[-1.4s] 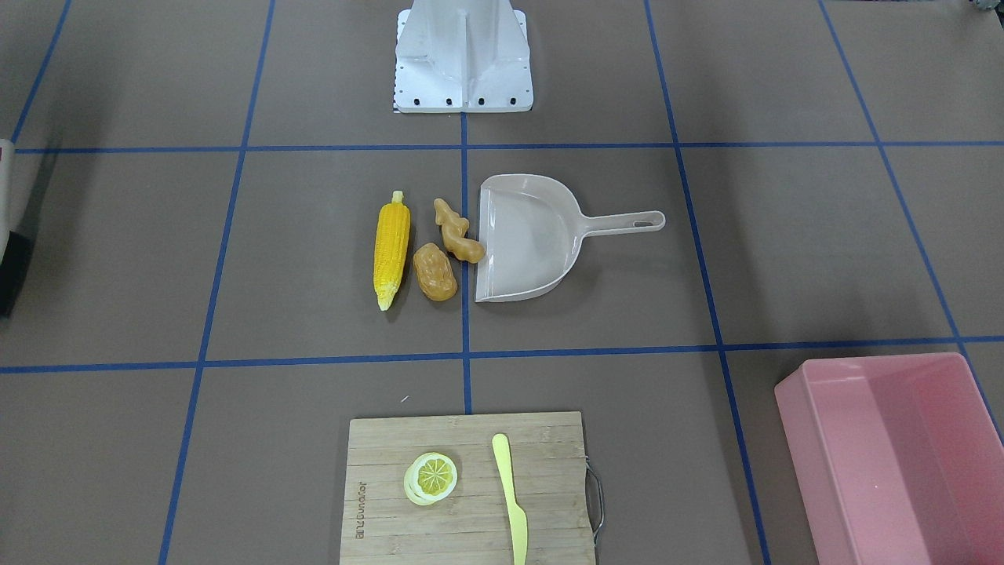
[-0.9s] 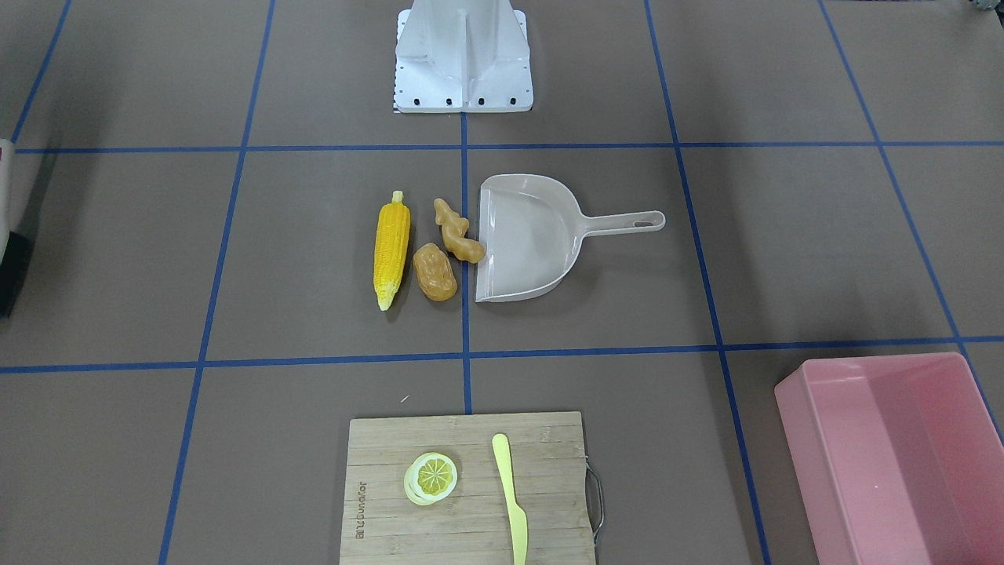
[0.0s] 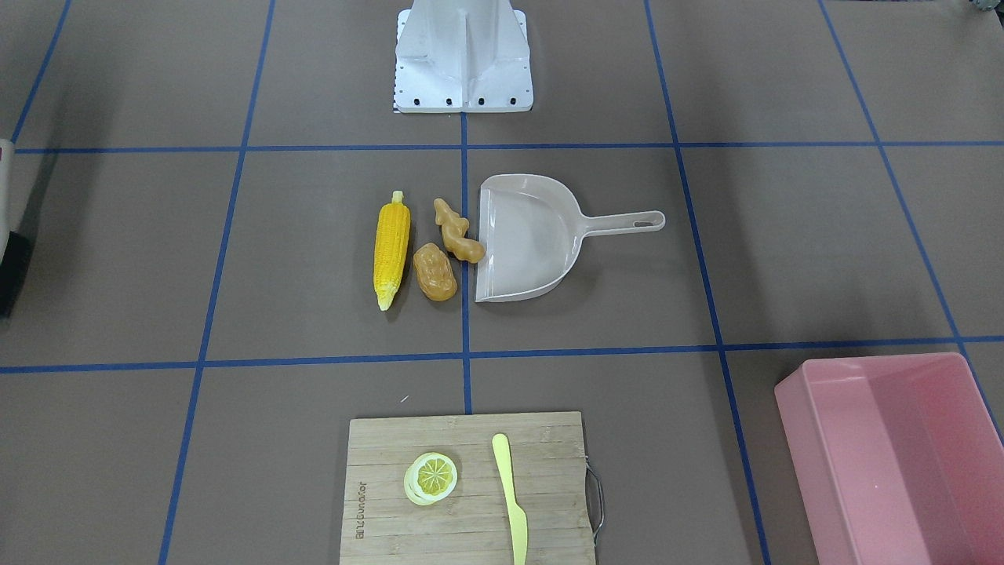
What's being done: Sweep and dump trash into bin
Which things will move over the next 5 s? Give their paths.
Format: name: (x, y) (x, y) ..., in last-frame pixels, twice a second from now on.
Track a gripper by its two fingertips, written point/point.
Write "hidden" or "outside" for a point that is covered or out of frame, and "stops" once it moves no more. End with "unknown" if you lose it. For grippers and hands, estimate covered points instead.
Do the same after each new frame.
robot's left gripper: outside outside outside outside outside/(955, 174) (883, 239)/(826, 192) (777, 241)/(734, 186) (676, 224)/(650, 166) (662, 225)/(644, 168) (643, 233)/(628, 180) (635, 240)/(622, 189)
robot's right gripper: outside outside outside outside outside outside outside outside outside (9, 152)/outside (28, 163)/outside

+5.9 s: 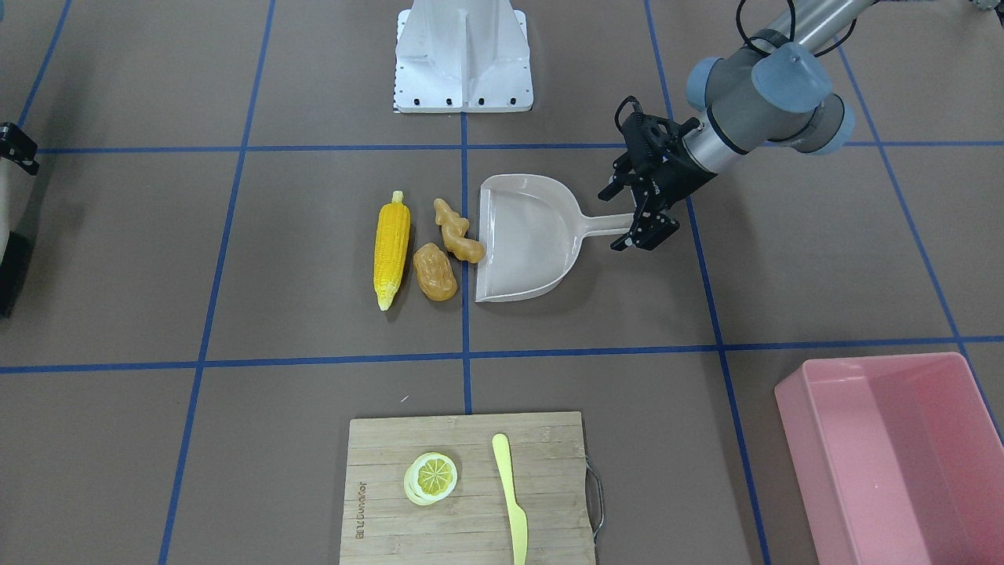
white brush with black bristles: (5, 243) (14, 243) (24, 242) (58, 246) (131, 252) (222, 244) (314, 235) (346, 229) (378, 223) (402, 223) (425, 226)
yellow corn cob: (391, 250) (391, 250) (391, 250) (391, 250) (391, 250) (391, 250) (391, 250) (402, 250) (414, 251) (431, 253) (453, 255)
brown potato: (435, 272) (435, 272) (435, 272) (435, 272) (435, 272) (435, 272) (435, 272) (439, 274) (444, 277) (458, 284) (480, 285)
tan ginger root: (457, 234) (457, 234) (457, 234) (457, 234) (457, 234) (457, 234) (457, 234) (456, 233) (455, 232) (465, 231) (484, 230)
robot's left gripper: (614, 248)/(602, 203) (606, 250)/(595, 205) (600, 249)/(589, 204) (601, 252)/(590, 208) (598, 252)/(587, 207) (594, 247)/(583, 203) stops
robot's right gripper: (42, 169)/outside (38, 172)/(13, 171) (37, 169)/(21, 170) (76, 167)/(60, 169) (157, 178)/(141, 179) (261, 181)/(246, 183) (321, 160)/(305, 162) (363, 140)/(348, 141) (387, 144)/(372, 146) (411, 150)/(396, 151) (430, 152)/(415, 154)

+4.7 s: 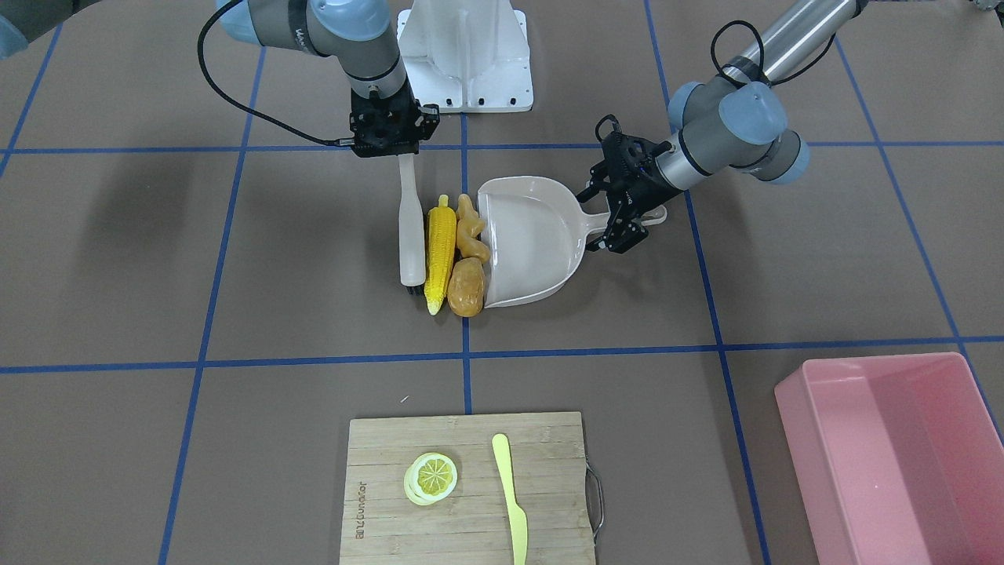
white brush with black bristles: (411, 224) (435, 227) (456, 226) (472, 225) (483, 227) (480, 229) (458, 231) (436, 233) (366, 241) (259, 255) (154, 255)
yellow corn cob: (439, 254) (463, 255) (485, 255) (500, 255) (511, 255) (516, 256) (512, 257) (508, 257) stops
brown potato: (466, 287) (491, 284) (512, 279) (526, 275) (535, 272) (539, 271) (537, 273) stops
tan ginger root: (471, 231) (494, 230) (514, 228) (530, 228) (545, 230) (553, 231) (550, 231) stops
robot's right gripper: (418, 150)/(403, 152) (440, 153)/(425, 155) (461, 153)/(446, 155) (474, 153)/(459, 155) (484, 154)/(469, 156) (492, 154)/(476, 157) (481, 160)/(466, 162) (447, 152)/(431, 154) (410, 153)/(394, 154) (297, 165)/(280, 166) (152, 174)/(134, 175)

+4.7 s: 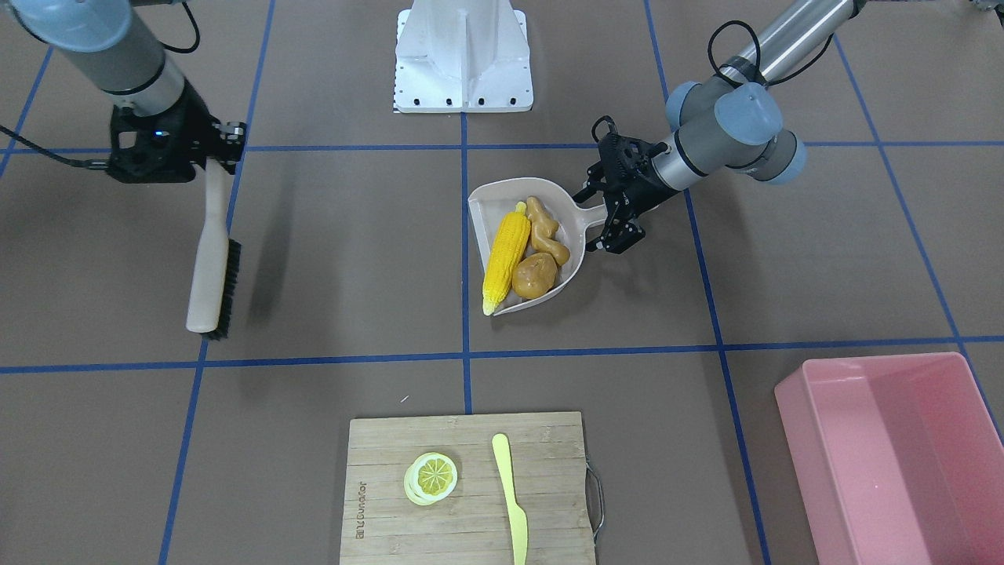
white dustpan: (540, 240) (537, 239) (534, 237) (531, 233) (527, 229) (533, 252) (538, 274) (551, 299) (610, 338) (682, 377) (780, 402)
white brush with black bristles: (213, 261) (110, 251) (34, 246) (27, 251) (20, 256) (25, 251) (29, 246) stops
yellow corn cob: (505, 257) (503, 256) (500, 254) (493, 249) (486, 243) (498, 267) (509, 290) (529, 317) (600, 359) (682, 399) (789, 429)
brown potato: (533, 276) (532, 275) (528, 274) (521, 270) (515, 267) (532, 286) (550, 305) (576, 327) (655, 361) (737, 391) (828, 405)
tan ginger root: (544, 232) (542, 231) (539, 230) (535, 227) (532, 224) (540, 241) (548, 257) (562, 276) (609, 309) (667, 341) (754, 366)
robot's left gripper: (585, 249)/(574, 204) (584, 249)/(573, 205) (579, 246)/(571, 212) (573, 238)/(569, 219) (570, 233)/(567, 217) (569, 231)/(565, 215) (584, 256)/(576, 240) (604, 271)/(590, 255) (652, 297)/(632, 282) (704, 317)/(682, 306) (785, 335)/(762, 328)
robot's right gripper: (234, 170)/(216, 170) (107, 168)/(89, 168) (56, 159)/(38, 159) (48, 169)/(31, 169) (47, 175)/(31, 176) (52, 167)/(36, 169) (56, 166)/(40, 168) (61, 165)/(34, 167) (70, 158)/(15, 164) (44, 156)/outside outside

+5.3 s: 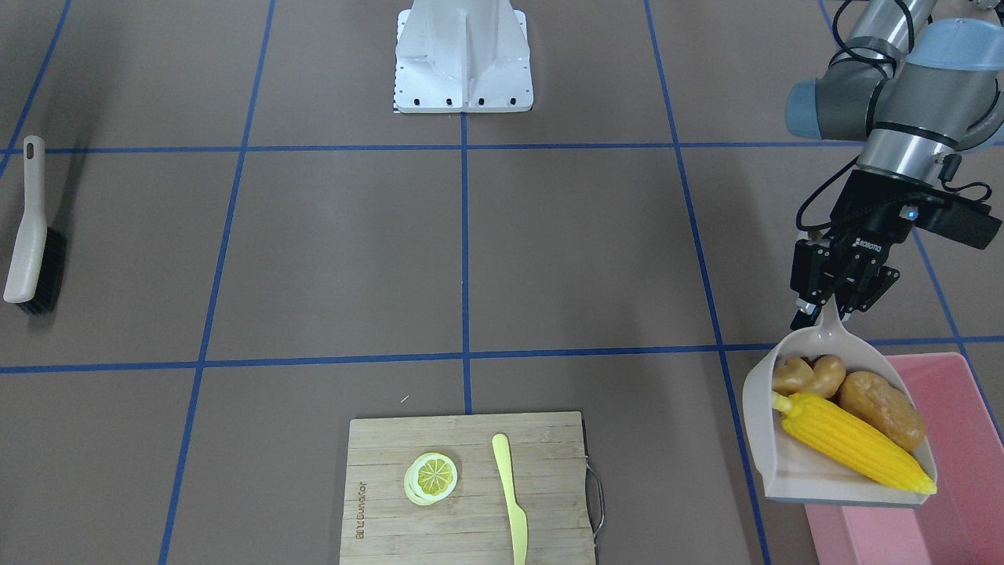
white dustpan: (839, 411) (852, 396) (864, 381) (855, 368) (838, 355) (805, 333) (765, 307) (733, 294) (712, 298) (660, 284) (607, 270)
yellow corn cob: (855, 443) (874, 449) (892, 456) (891, 473) (883, 495) stops
brown potato: (882, 410) (898, 409) (915, 408) (915, 419) (910, 434) stops
tan ginger root: (810, 377) hidden hidden hidden (849, 526) stops
robot's left gripper: (820, 337)/(800, 332) (820, 318)/(813, 320) (848, 302)/(848, 306) (845, 297)/(847, 302) (833, 286)/(836, 290) (794, 252)/(789, 251) (772, 227)/(762, 219) (771, 234)/(755, 219) (761, 248)/(742, 228) (718, 278)/(702, 259) (672, 256)/(661, 239)

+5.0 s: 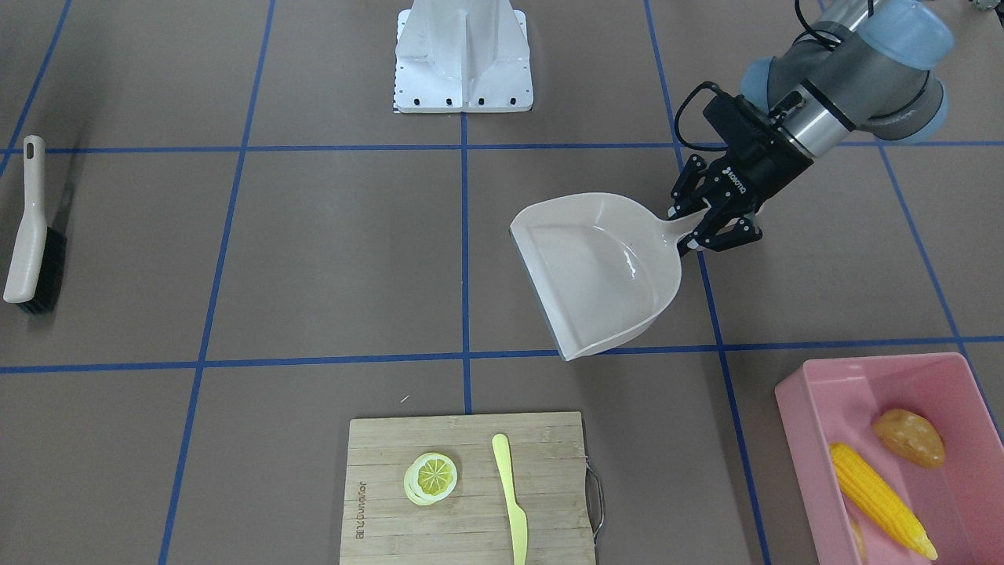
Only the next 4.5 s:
white dustpan: (607, 270) (591, 252) (574, 235) (560, 221) (557, 227) (555, 233) (551, 236) stops
robot's left gripper: (672, 256)/(661, 239) (643, 247)/(637, 230) (629, 240)/(626, 223) (605, 230)/(604, 213) (603, 234)/(602, 218) (604, 241)/(602, 224) (602, 244)/(599, 227) (595, 244)/(593, 227) stops

